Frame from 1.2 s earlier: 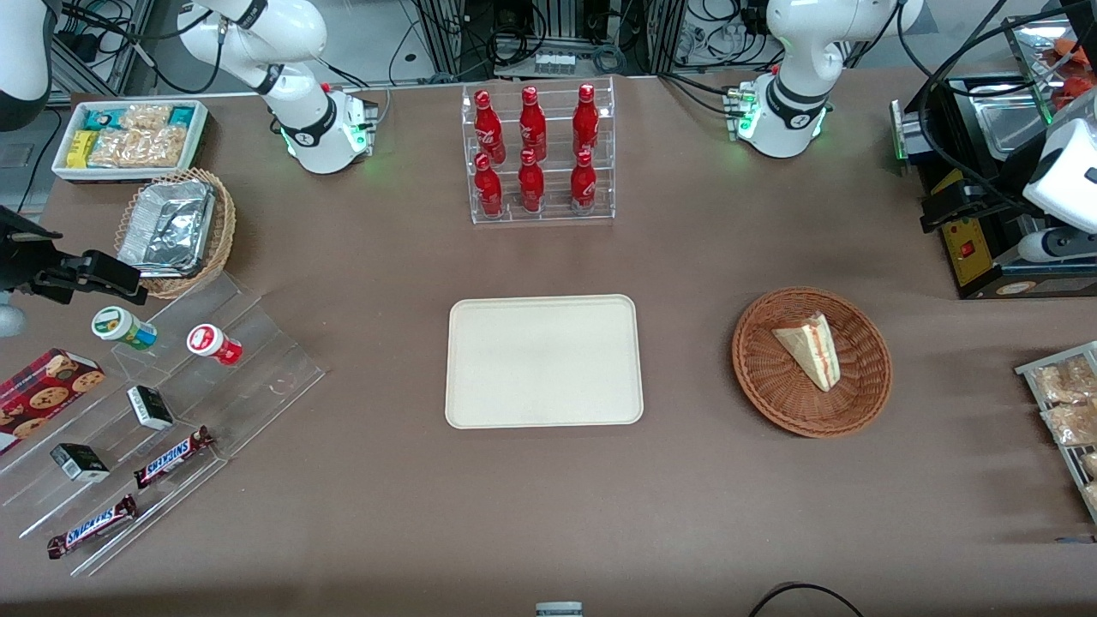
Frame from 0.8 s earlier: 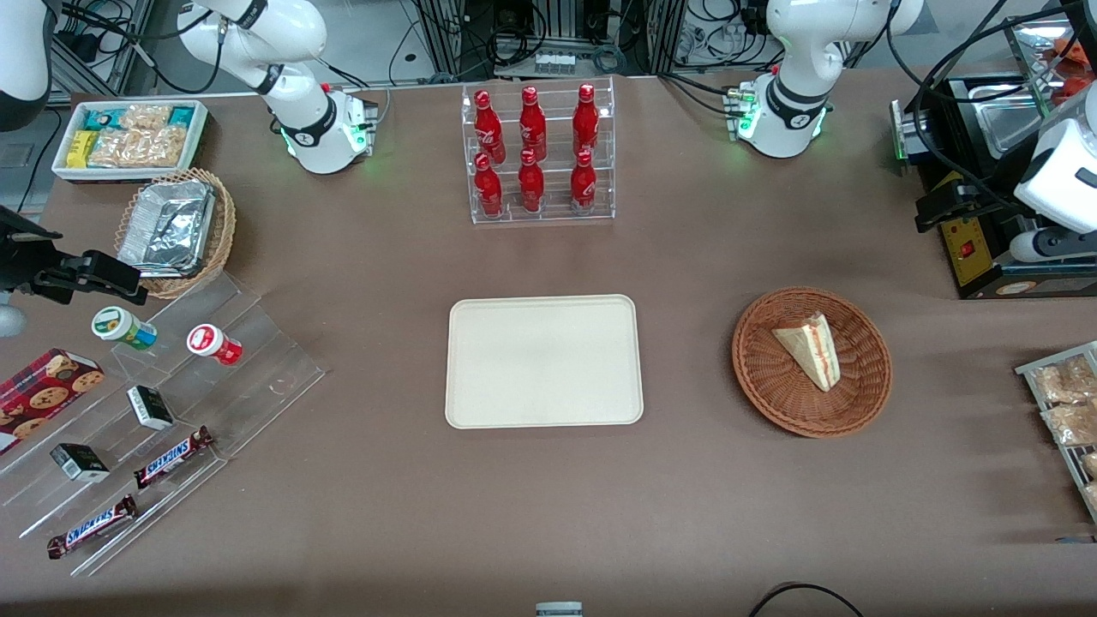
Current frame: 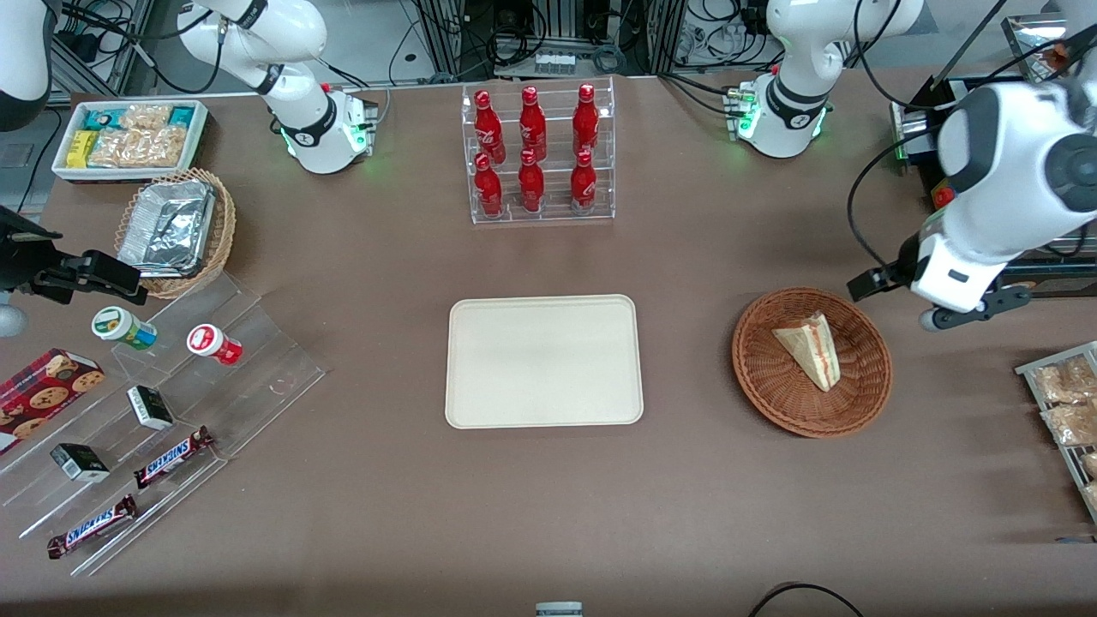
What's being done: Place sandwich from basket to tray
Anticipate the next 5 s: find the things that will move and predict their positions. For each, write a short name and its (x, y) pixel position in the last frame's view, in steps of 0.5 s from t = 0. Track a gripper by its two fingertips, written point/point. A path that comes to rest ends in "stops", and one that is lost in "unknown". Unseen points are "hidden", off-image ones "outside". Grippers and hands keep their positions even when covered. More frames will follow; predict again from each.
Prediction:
triangular sandwich: (811, 350) (811, 350) (811, 350) (811, 350) (811, 350) (784, 349) (734, 348) (684, 346) (647, 351) (610, 357) (579, 362)
gripper: (857, 295)/(909, 278) (836, 317)/(876, 290) (805, 328)/(843, 301) (796, 334)/(834, 309) (790, 340)/(820, 321) (809, 334)/(822, 327) (770, 321)/(780, 318) (679, 316)/(689, 315) (615, 329)/(624, 329) (589, 334)/(598, 335) (580, 340)/(588, 340)

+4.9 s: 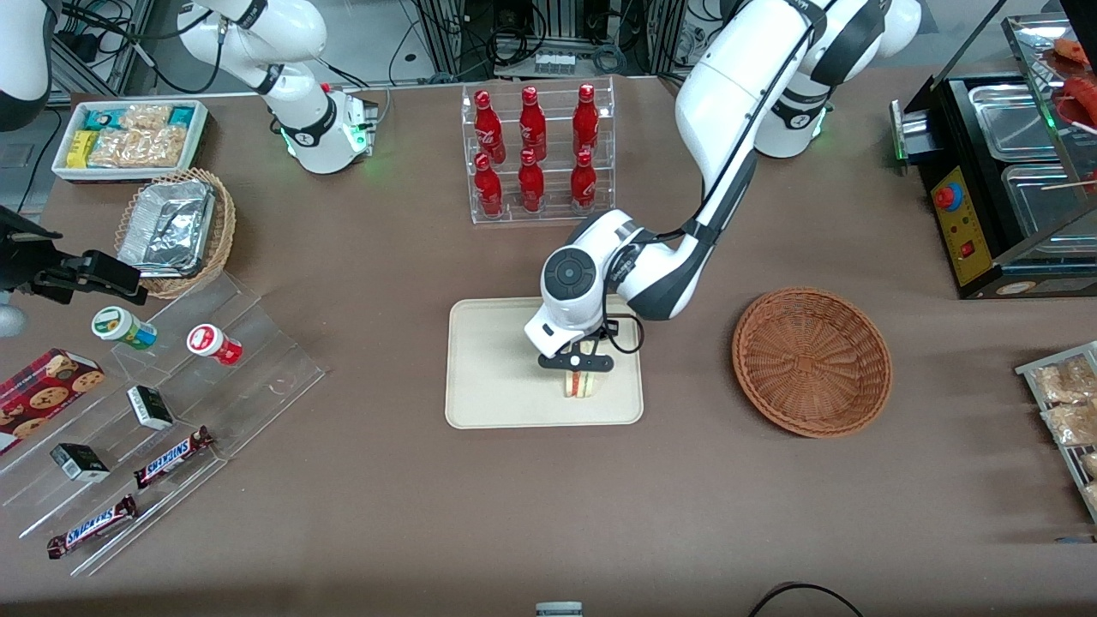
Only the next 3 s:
gripper: (580, 340)/(589, 340) (568, 342)/(595, 342) (555, 347)/(605, 346) (641, 378)/(697, 374) (758, 373)/(818, 369) (866, 297)/(932, 289) (938, 237)/(1009, 222)

